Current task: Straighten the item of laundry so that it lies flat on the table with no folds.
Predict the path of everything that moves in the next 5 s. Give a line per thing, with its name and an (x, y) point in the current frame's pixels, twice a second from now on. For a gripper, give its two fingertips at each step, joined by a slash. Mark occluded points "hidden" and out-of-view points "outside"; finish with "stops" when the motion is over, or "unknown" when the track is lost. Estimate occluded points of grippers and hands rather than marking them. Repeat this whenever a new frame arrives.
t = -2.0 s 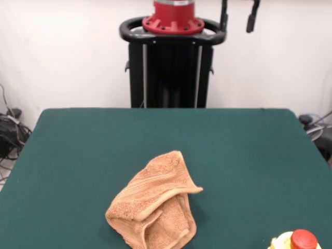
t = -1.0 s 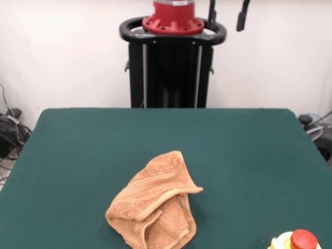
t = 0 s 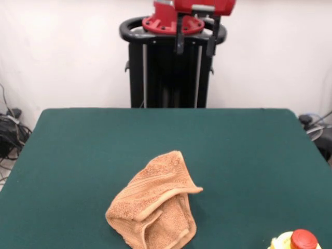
gripper: (209, 51)/(186, 50) (206, 68)/(182, 67) (202, 87)/(177, 85) (192, 111)/(166, 109) (179, 141)/(152, 139) (178, 154)/(151, 152) (181, 162)/(152, 160) (180, 179)/(152, 177) (181, 185)/(154, 183) (187, 191)/(161, 190) (199, 204)/(173, 203)

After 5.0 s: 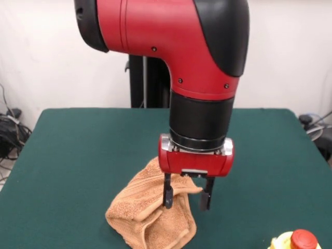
gripper: (202, 207)/(176, 206) (196, 204)/(170, 202) (180, 182)/(152, 179) (180, 187)/(151, 185) (179, 196)/(150, 193) (191, 183)/(162, 180) (202, 166)/(175, 164) (201, 167)/(174, 165) (199, 170)/(172, 167) (198, 182)/(171, 180) (194, 194)/(169, 191)

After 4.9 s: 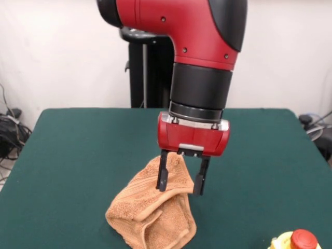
gripper: (196, 191)/(170, 189) (189, 196)/(164, 193) (189, 198)/(164, 195) (185, 204)/(163, 200) (174, 203)/(174, 203) (172, 203)/(172, 203) (172, 197)/(164, 196) (177, 195)/(150, 189) (176, 193)/(150, 188) (184, 189)/(160, 183) (205, 176)/(182, 171)

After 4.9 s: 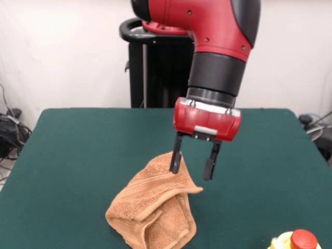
gripper: (203, 180)/(180, 176) (194, 168)/(171, 163) (186, 165)/(164, 159) (190, 174)/(168, 169) (194, 184)/(173, 178) (197, 185)/(177, 180) (201, 186)/(181, 181) (199, 190)/(179, 185) (204, 195)/(184, 189) (209, 198)/(190, 192) (194, 198)/(174, 191)

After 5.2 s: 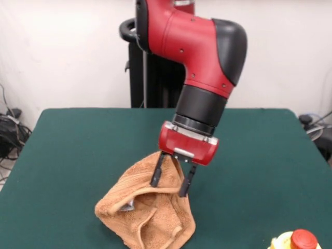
gripper: (183, 195)/(163, 188) (159, 188)/(138, 180) (137, 182)/(116, 174) (140, 182)/(119, 174) (143, 182)/(121, 174) (145, 183)/(123, 175) (167, 186)/(146, 179) (187, 190)/(166, 183) (188, 189)/(166, 182) (188, 187)/(166, 180) (186, 191)/(165, 185)

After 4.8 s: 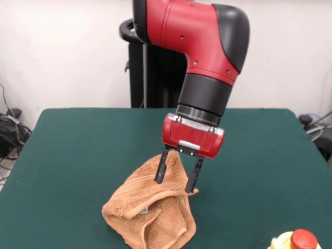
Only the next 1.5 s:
gripper: (187, 189)/(166, 182) (185, 195)/(165, 188) (183, 200)/(163, 193) (181, 204)/(162, 197)

